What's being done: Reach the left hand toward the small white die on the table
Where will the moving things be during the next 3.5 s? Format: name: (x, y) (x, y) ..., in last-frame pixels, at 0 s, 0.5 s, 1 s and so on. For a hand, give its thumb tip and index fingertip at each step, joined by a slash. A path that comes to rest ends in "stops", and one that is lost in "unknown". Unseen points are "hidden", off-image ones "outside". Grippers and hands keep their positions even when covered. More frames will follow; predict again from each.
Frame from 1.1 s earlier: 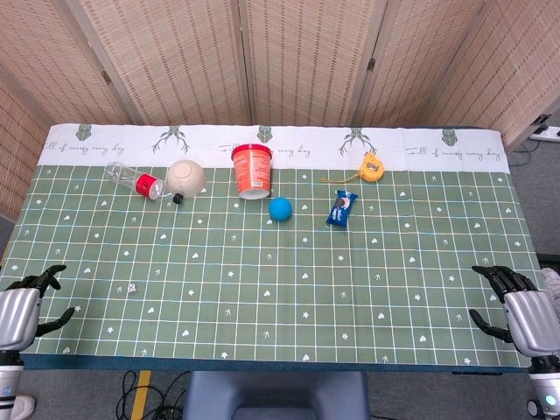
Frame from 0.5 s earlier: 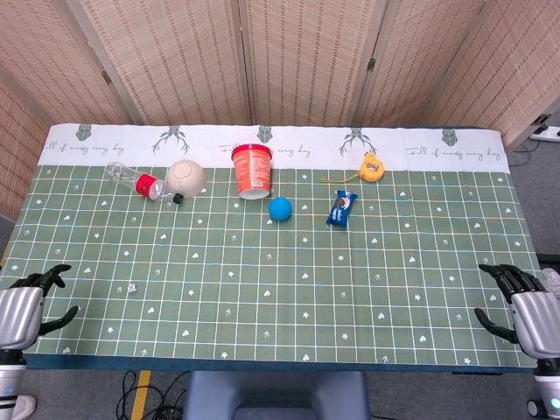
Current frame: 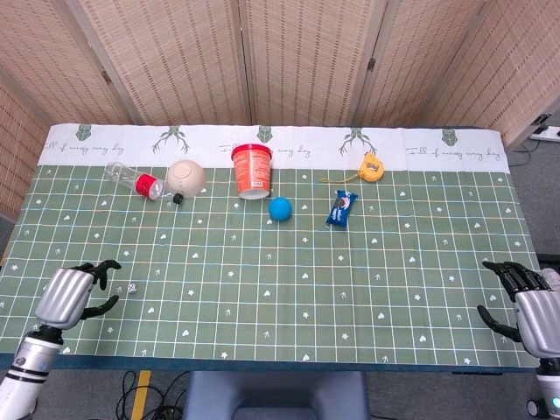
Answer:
small white die: (132, 288) (132, 288) (132, 288) (132, 288) (132, 288) (138, 282) (166, 262) (184, 253)
left robot hand: (117, 297)/(121, 267) (140, 297)/(144, 273) (139, 298)/(142, 277) (136, 296)/(137, 280) (134, 292)/(135, 282) (139, 287)/(140, 278) (152, 267)/(145, 234) (137, 260)/(126, 211)

